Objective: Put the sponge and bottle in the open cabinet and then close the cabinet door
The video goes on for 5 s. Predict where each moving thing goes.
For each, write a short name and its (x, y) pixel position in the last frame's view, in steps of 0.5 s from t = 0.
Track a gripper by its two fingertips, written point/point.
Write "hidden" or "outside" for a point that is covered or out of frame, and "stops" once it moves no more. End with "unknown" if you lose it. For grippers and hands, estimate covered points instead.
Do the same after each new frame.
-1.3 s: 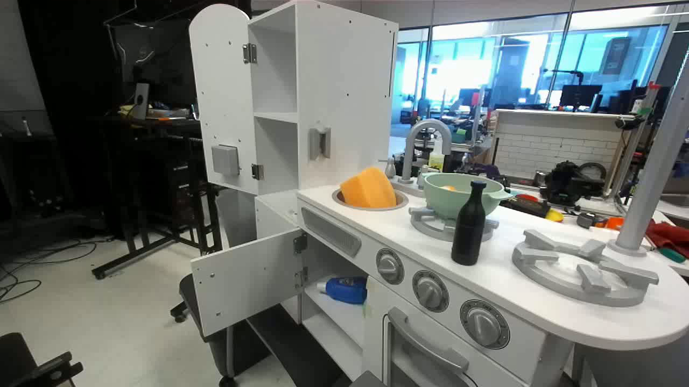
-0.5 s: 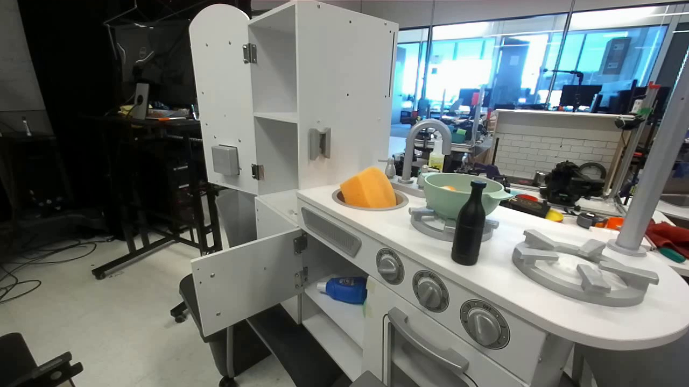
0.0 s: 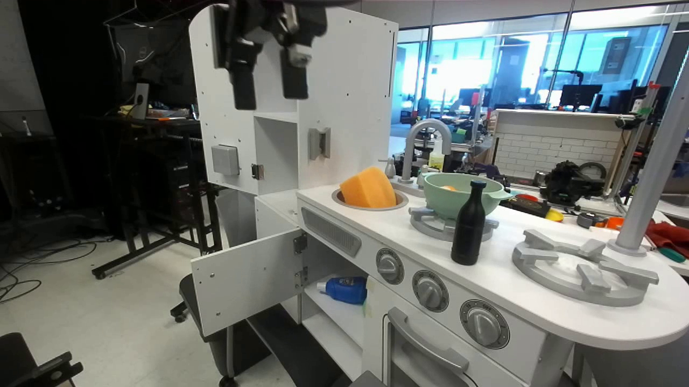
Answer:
orange sponge: (368, 189) (368, 189) (368, 189) (368, 189) (368, 189) (368, 189) (368, 189) (368, 190) (370, 191) (373, 189) (377, 175)
gripper: (300, 100)/(252, 111) (364, 155)/(320, 161) (372, 172)/(335, 178) (386, 184)/(352, 189) (385, 169)/(352, 174) (391, 177)/(355, 179) (385, 191)/(349, 187) (381, 201)/(345, 195) (377, 203)/(351, 198) (376, 208)/(369, 207) (380, 196)/(380, 196)

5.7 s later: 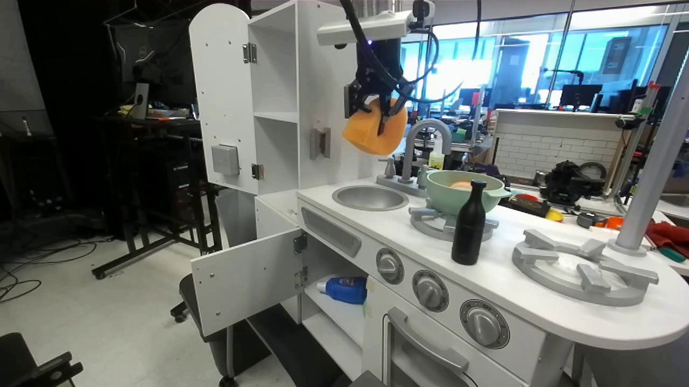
orange sponge: (375, 127) (320, 130) (270, 134) (233, 124) (216, 106) (172, 98) (128, 89) (61, 96) (31, 247) (139, 357) (263, 313)
gripper: (381, 137)/(381, 137) (330, 136)/(330, 136) (280, 142)/(280, 142) (247, 128)/(247, 128) (237, 111)/(237, 111) (210, 99)/(210, 99) (160, 91)/(160, 91) (70, 88)/(70, 88) outside (150, 382)/(150, 382) (271, 318)/(271, 318)

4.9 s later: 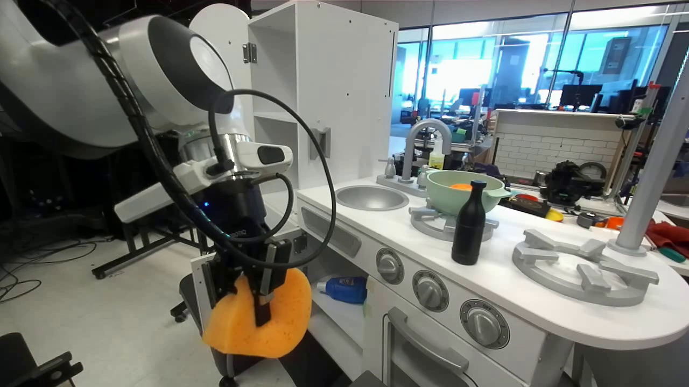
orange sponge: (259, 314) (285, 311) (321, 316) (339, 297) (343, 296) (345, 296) (352, 297) stops
gripper: (266, 324)/(266, 324) (288, 315)/(288, 315) (324, 322)/(324, 322) (345, 300)/(345, 300) (347, 304)/(347, 304) (349, 300)/(349, 300) (354, 295)/(339, 301) (351, 286)/(324, 297) (328, 267)/(293, 283) (325, 214)/(272, 234) (377, 126)/(301, 150)

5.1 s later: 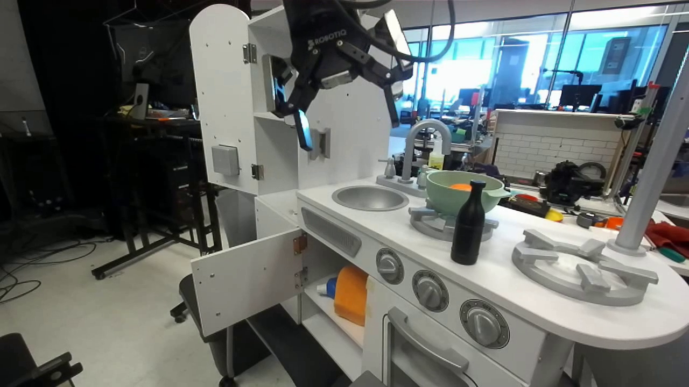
black bottle: (469, 225) (469, 225) (469, 225) (469, 225) (469, 225) (469, 225) (469, 225) (469, 225) (470, 224) (467, 221) (427, 213)
gripper: (397, 126)/(315, 149) (398, 217)/(321, 222) (422, 250)/(356, 241) (467, 222)/(407, 220) (448, 227)/(401, 225) (472, 238)/(421, 234) (493, 232)/(438, 230) (499, 231)/(444, 229) (495, 235)/(455, 234) (486, 240)/(466, 239) (450, 233)/(431, 234)

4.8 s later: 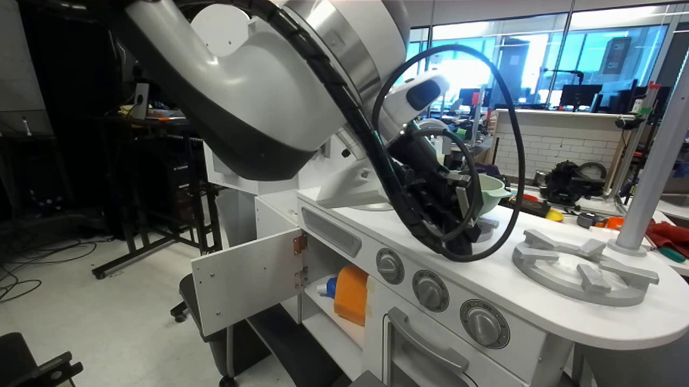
black bottle: (460, 217) (376, 208) (287, 217) (249, 242) (259, 292) (271, 290) (283, 281) (291, 290) (308, 290) (324, 293) (340, 296)
gripper: (476, 237)/(456, 236) (394, 229)/(375, 231) (308, 240)/(287, 243) (270, 262)/(249, 266) (277, 310)/(259, 313) (285, 310)/(271, 312) (307, 288)/(295, 291) (313, 305)/(302, 307) (330, 297)/(321, 299) (349, 286)/(340, 288) (361, 283)/(351, 286)

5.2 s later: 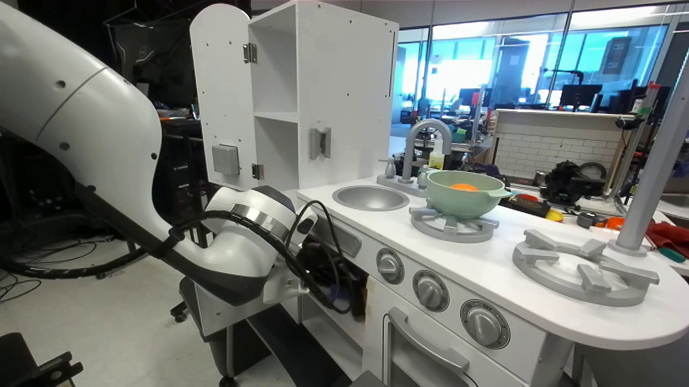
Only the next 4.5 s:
black bottle: (347, 298) (352, 306) (356, 312) stops
gripper: (363, 281)/(350, 285) (366, 281)/(342, 289) (366, 283)/(342, 291) (354, 285)/(327, 296) (336, 279)/(303, 292) (317, 238)/(273, 254) (275, 199)/(225, 209) (232, 206)/(186, 213) (234, 242)/(192, 249) (252, 257)/(211, 264)

